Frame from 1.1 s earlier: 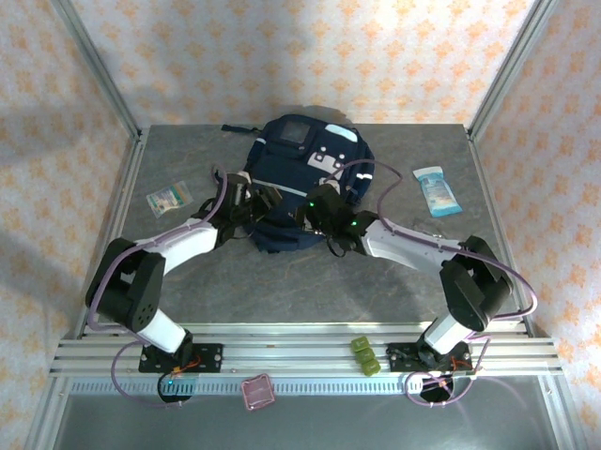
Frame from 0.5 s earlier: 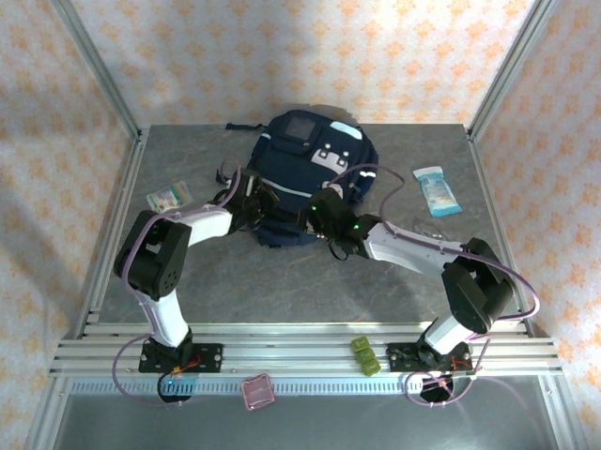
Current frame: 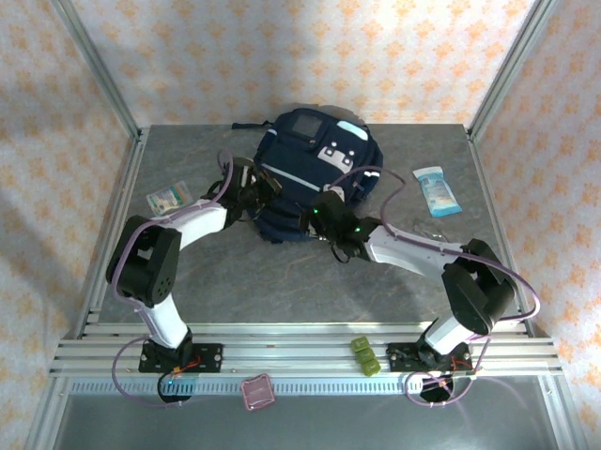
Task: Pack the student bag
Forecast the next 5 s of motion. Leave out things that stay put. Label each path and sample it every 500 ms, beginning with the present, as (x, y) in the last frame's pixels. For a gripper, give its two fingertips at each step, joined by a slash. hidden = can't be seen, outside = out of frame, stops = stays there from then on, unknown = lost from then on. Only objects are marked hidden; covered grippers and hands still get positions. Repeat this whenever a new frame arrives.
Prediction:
left gripper: (279, 187)/(262, 207) (282, 183)/(263, 204) (283, 182)/(264, 204) (283, 182)/(264, 204) (284, 182)/(265, 204) stops
right gripper: (300, 221)/(309, 232) (294, 208)/(302, 217) (297, 209)/(303, 217) (299, 210)/(304, 217) (301, 207)/(306, 215) (303, 203)/(310, 212) (296, 205)/(304, 215) (294, 205)/(303, 216) (296, 203)/(303, 213) (298, 202)/(303, 211) (304, 204)/(308, 213)

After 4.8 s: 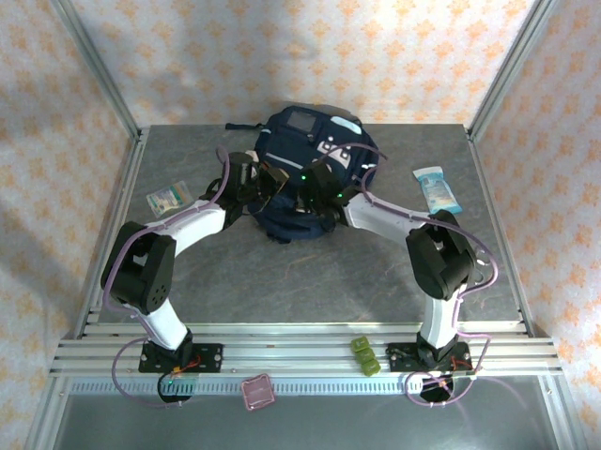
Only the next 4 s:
navy blue backpack: (313, 171) (313, 173) (310, 173) (300, 172) stops
left gripper: (287, 176)/(268, 200) (288, 185)/(266, 209) (281, 180)/(259, 202) (264, 176)/(241, 202) (272, 187)/(253, 210) (274, 193)/(256, 215) (274, 188)/(252, 211) (264, 167)/(237, 194) (228, 165)/(187, 192)
right gripper: (298, 200)/(301, 209) (314, 211)/(317, 218) (313, 216)/(317, 223) (274, 212)/(279, 221) (275, 213)/(280, 222) (293, 212)/(297, 221) (306, 205)/(312, 213) (317, 180)/(334, 198) (363, 172)/(401, 197)

